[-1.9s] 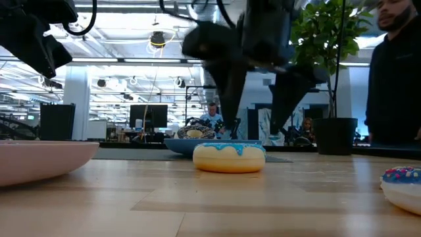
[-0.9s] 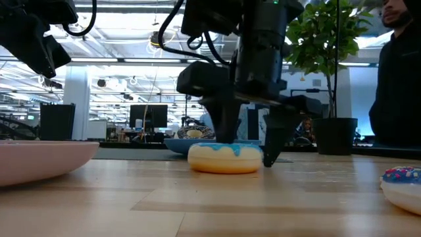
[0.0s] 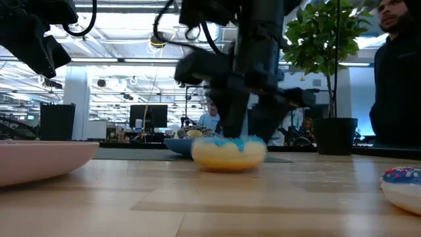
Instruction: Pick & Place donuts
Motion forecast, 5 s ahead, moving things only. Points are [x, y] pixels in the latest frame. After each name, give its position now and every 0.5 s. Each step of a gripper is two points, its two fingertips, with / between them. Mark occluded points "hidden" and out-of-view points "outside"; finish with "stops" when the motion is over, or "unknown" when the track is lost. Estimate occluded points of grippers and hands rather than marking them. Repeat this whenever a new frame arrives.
donut with light blue icing: [229, 153] [208, 100] [216, 110] [226, 130] [226, 136] stops
robot's left gripper: [53, 75]/[53, 75] [55, 75]/[55, 75] [54, 80]/[54, 80] [58, 83]/[58, 83] [62, 84]/[62, 84] stops
robot's right gripper: [231, 156]/[254, 159] [209, 96]/[223, 99] [216, 106]/[225, 107] [227, 131]/[235, 131] [229, 132]/[244, 132] [234, 108]/[250, 108] [236, 58]/[254, 64] [237, 52]/[257, 59] [242, 45]/[265, 55] [297, 60]/[331, 71] [334, 44]/[376, 57]

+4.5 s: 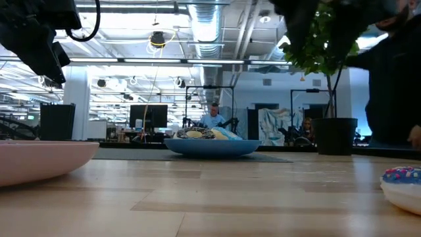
robot's right gripper: [297, 60]/[331, 71] [334, 44]/[376, 57] [326, 34]/[368, 53] [296, 20]/[342, 45] [317, 41]/[374, 67] [360, 101]/outside [407, 154]/outside [407, 182]/outside [413, 213]/outside outside outside

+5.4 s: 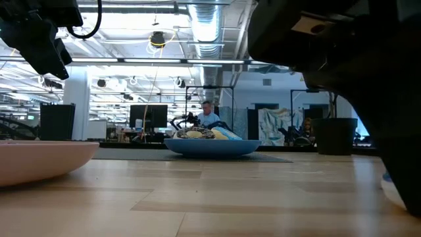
dark blue donut with sprinkles: [411, 191] [277, 139] [142, 87] [70, 99] [46, 134] [45, 150] [46, 151] [46, 151] hidden hidden hidden
robot's left gripper: [67, 77]/[67, 77] [67, 77]/[67, 77] [66, 78]/[66, 78] [65, 80]/[65, 80] [64, 81]/[64, 81] [64, 81]/[64, 81] [64, 80]/[64, 80] [75, 63]/[75, 63] [83, 54]/[83, 54] stops
robot's right gripper: outside [277, 157]/[316, 162] [119, 100]/[143, 117] [26, 99]/[64, 122] [18, 120]/[70, 145] [35, 92]/[94, 128] [128, 19]/[159, 56] [226, 12]/[239, 46] outside/[345, 32] outside outside

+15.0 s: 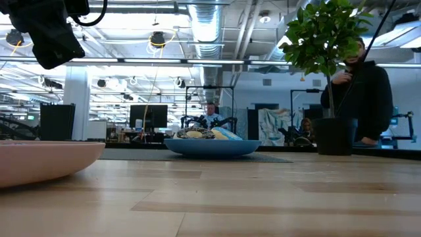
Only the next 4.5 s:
pale green donut with dark drizzle: hidden hidden [216, 49] [227, 107] [232, 131] stops
robot's left gripper: [83, 54]/[83, 54] [87, 54]/[87, 54] [87, 54]/[87, 54] [85, 58]/[85, 58] [85, 59]/[85, 59] [85, 59]/[85, 59] [87, 56]/[87, 56] [99, 47]/[99, 47] [105, 47]/[105, 47] [94, 17]/[94, 17]
robot's right gripper: outside [410, 63]/[408, 80] [217, 52]/[223, 64] [222, 123]/[230, 125] [234, 129]/[242, 129] [231, 125]/[246, 125] [257, 90]/[270, 94] [292, 42]/[294, 46] [339, 54]/[337, 56] [312, 55]/[312, 55]

